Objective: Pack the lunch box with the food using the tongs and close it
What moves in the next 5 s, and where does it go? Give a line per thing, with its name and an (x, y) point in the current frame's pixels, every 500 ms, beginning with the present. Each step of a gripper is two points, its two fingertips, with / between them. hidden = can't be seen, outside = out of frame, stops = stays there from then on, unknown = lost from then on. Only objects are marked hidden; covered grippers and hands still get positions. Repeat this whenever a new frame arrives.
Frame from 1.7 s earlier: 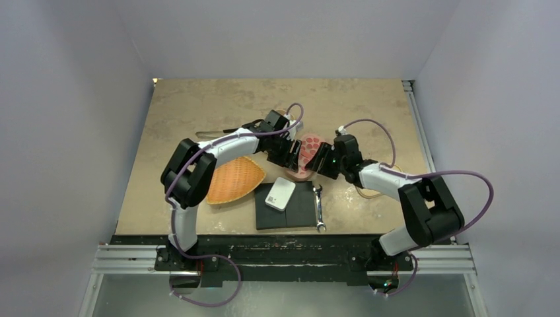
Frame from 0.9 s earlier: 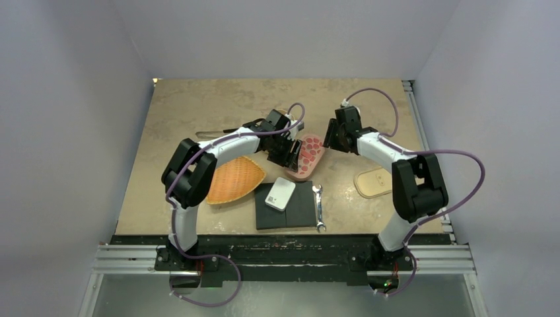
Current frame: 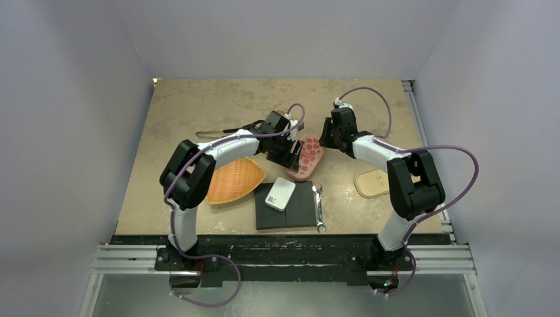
yellow patterned lunch box lid: (378, 182) (378, 182) (378, 182) (378, 181) (374, 177) (360, 166) (328, 148) (304, 137) (295, 141) (290, 144) (292, 146)
robot's left gripper: (284, 164)/(297, 170) (276, 142)/(294, 151) (254, 136)/(276, 145) (262, 141)/(283, 150) (263, 140)/(283, 149) (265, 142)/(285, 150) (284, 149)/(299, 157) (295, 156)/(298, 157) (285, 158)/(287, 160) (275, 158)/(277, 159) (272, 157)/(275, 159)
robot's right gripper: (320, 141)/(326, 142) (326, 127)/(336, 129) (358, 149)/(375, 159) (376, 175)/(386, 186) (378, 188)/(379, 190) (368, 181)/(368, 181) (331, 156)/(331, 156) (310, 149)/(310, 149) (302, 139)/(312, 146) (289, 116)/(300, 125) (289, 129)/(294, 132)

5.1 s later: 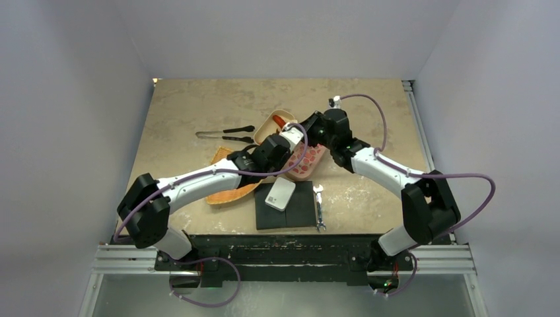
yellow patterned lunch box lid: (292, 146) (292, 130) (290, 135) (289, 142) (288, 136) (287, 133) (299, 130) (309, 135) (310, 141) stops
robot's left gripper: (271, 156)/(278, 162) (268, 140)/(287, 153) (260, 130)/(271, 137) (274, 146)/(275, 151) (276, 148)/(277, 150) (277, 143)/(277, 144) (261, 134)/(275, 136) (252, 130)/(266, 132) (262, 139)/(264, 140) (261, 143)/(262, 144) (252, 154)/(255, 153)
robot's right gripper: (290, 129)/(291, 130) (295, 120)/(296, 120) (303, 124)/(303, 123) (303, 134)/(303, 133) (302, 131)/(305, 122) (294, 146)/(296, 143) (305, 143)/(306, 143) (314, 146)/(315, 146) (315, 152)/(315, 152) stops

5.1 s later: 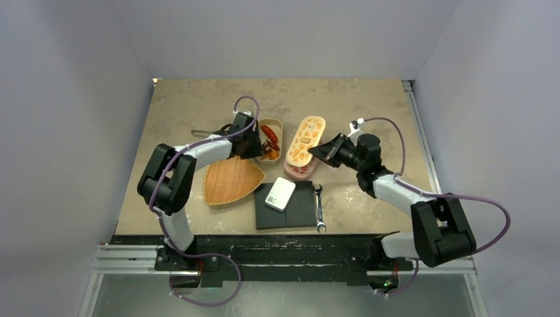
yellow patterned lunch box lid: (305, 141) (286, 132) (271, 137) (268, 137) (267, 137) stops
robot's left gripper: (255, 155)/(263, 154) (240, 137)/(254, 134) (248, 136)/(260, 134) (247, 138)/(259, 136) (249, 147)/(257, 145) (251, 149)/(256, 148) (250, 148)/(257, 146) (248, 138)/(259, 136) (246, 138)/(258, 135) stops
robot's right gripper: (309, 150)/(310, 150) (292, 140)/(293, 141) (279, 143)/(279, 144) (276, 142)/(276, 143) (274, 143)/(275, 143) (273, 142)/(276, 147) (277, 138)/(284, 143) (281, 132)/(289, 135) (278, 131)/(283, 133) (277, 135)/(279, 135) (278, 137)/(278, 137)

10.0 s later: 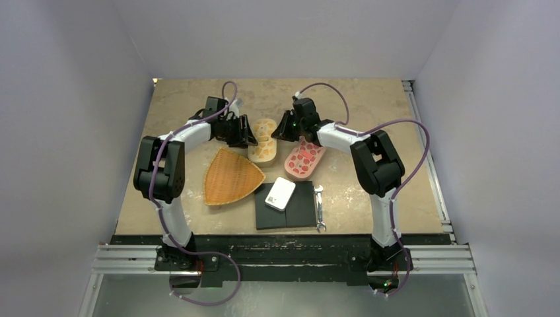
robot's left gripper: (250, 145)/(258, 143) (249, 145)/(257, 143) (248, 145)/(256, 143) (248, 145)/(255, 143) (248, 144)/(255, 142) (248, 145)/(255, 142) (247, 141)/(257, 138) (245, 137)/(256, 134) stops

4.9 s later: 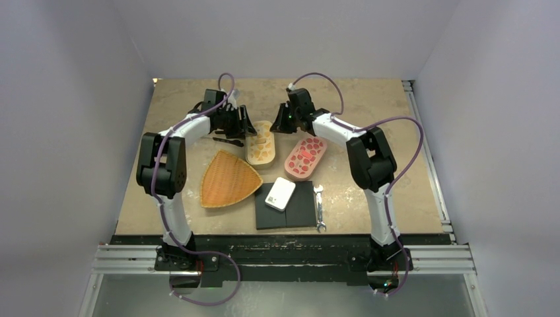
robot's right gripper: (272, 130)/(274, 130) (271, 131)/(273, 131) (269, 139)/(275, 140) (273, 141)/(274, 141) (272, 144)/(273, 144) (272, 140)/(273, 141) (273, 140)/(274, 141) (272, 141)/(273, 142) stops

